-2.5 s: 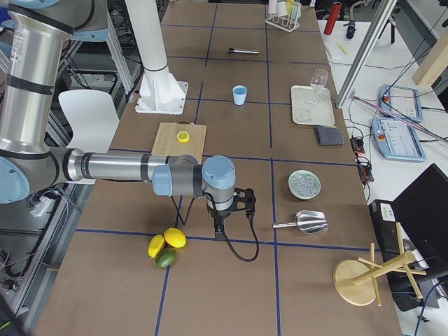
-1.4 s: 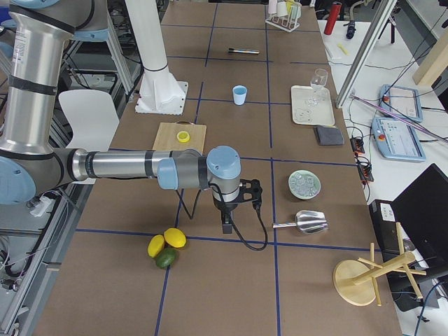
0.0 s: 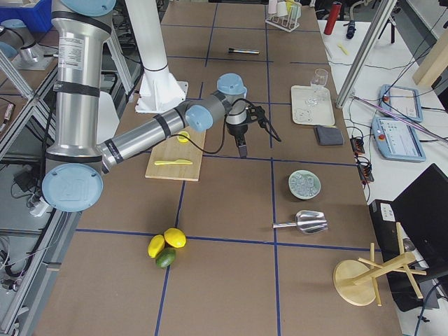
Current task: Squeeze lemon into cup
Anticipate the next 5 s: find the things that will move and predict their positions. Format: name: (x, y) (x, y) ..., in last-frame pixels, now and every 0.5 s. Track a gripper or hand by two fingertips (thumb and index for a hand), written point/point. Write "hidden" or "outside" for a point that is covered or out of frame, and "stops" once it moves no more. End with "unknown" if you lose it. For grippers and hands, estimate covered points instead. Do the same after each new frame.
robot's right gripper: (238, 141)/(243, 157) (217, 120)/(217, 134) (198, 117)/(197, 131) (191, 123)/(189, 136) (190, 126)/(188, 139) (189, 127)/(188, 140) (185, 130)/(184, 142) (183, 131)/(182, 144) stops

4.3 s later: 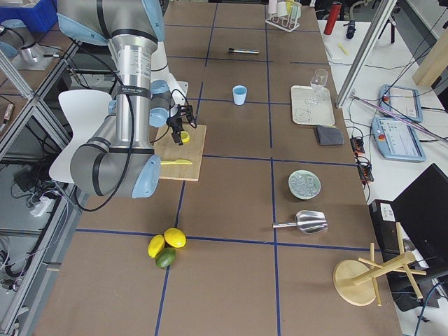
yellow lemon slice: (183, 136) (186, 131) (189, 126) (192, 121) (210, 104) (229, 87) (241, 78) (241, 81) (241, 84) hidden hidden
robot's right gripper: (182, 133)/(181, 145) (183, 133)/(182, 143) (185, 130)/(184, 138) (189, 119)/(188, 125) (199, 95)/(198, 100) (223, 79)/(222, 83) (241, 79)/(240, 83) (240, 85)/(240, 88) (238, 86)/(237, 89) (237, 81)/(236, 90) (238, 81)/(238, 91)

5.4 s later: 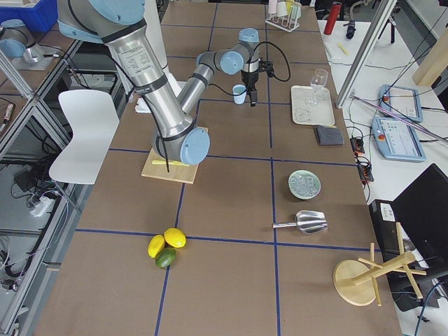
robot's left gripper: outside outside outside outside/(251, 2) (261, 18)/(258, 22) (270, 21)/(265, 24) (267, 29)/(263, 33) (258, 44)/(258, 50) (254, 47)/(254, 54) (253, 50)/(253, 56) (252, 54)/(252, 58)
robot's right gripper: (248, 95)/(252, 106) (260, 122)/(268, 135) (248, 177)/(256, 193) (235, 201)/(240, 223) (231, 204)/(235, 227) (228, 206)/(232, 229) stops

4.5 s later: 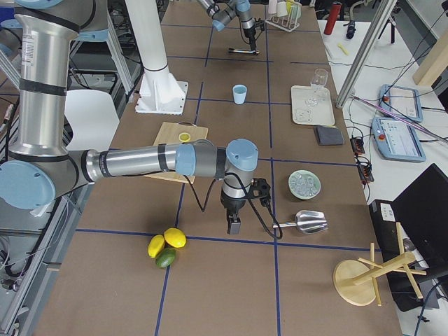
steel muddler with black tip: (244, 51) (244, 51) (244, 52) (249, 49) (259, 43) (261, 45) (261, 49) (254, 63) (250, 74) (249, 81) (250, 75)
robot's left gripper: (253, 50)/(253, 56) (252, 54)/(252, 57) (252, 55)/(252, 57) (259, 52)/(258, 53) (271, 40)/(269, 41) (267, 34)/(264, 34) (268, 41)/(263, 42) (261, 58)/(257, 60) (255, 66)/(251, 67) (256, 74)/(252, 76) (254, 79)/(250, 81)

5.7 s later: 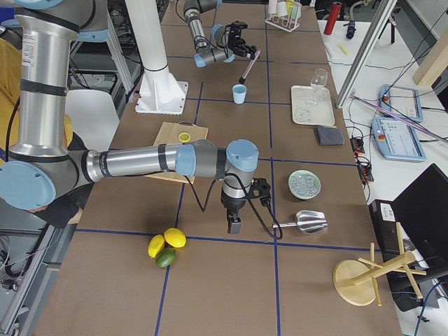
steel muddler with black tip: (250, 66) (254, 63) (256, 60) (257, 55) (252, 45) (247, 35) (245, 36) (244, 42) (243, 48) stops
person's hand: outside (64, 202)/(72, 213) (68, 196)/(73, 205) (71, 192)/(74, 198) (70, 194)/(73, 201) (69, 195)/(72, 204) (68, 196)/(72, 206) (68, 197)/(72, 207) (67, 197)/(72, 208) (64, 197)/(70, 205) (62, 197)/(68, 202)
robot's left gripper: (257, 59)/(252, 60) (262, 58)/(258, 60) (266, 62)/(264, 66) (268, 55)/(266, 59) (266, 40)/(264, 43) (254, 38)/(253, 41) (252, 40)/(252, 43) (250, 47)/(250, 49) (251, 51)/(250, 54) (251, 48)/(250, 55) (260, 29)/(254, 37)

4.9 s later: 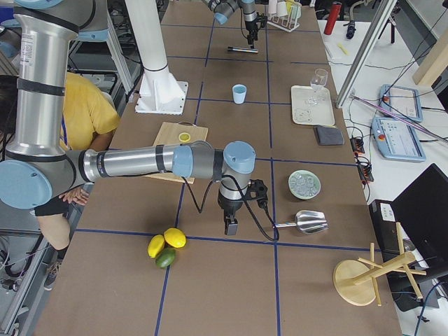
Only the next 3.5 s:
person's hand: (62, 197)/(69, 202) (62, 196)/(68, 201) (62, 195)/(67, 200) (62, 195)/(66, 199) outside outside outside (63, 200)/(61, 208)
robot's left gripper: (257, 36)/(252, 44) outside/(258, 8) outside outside stops

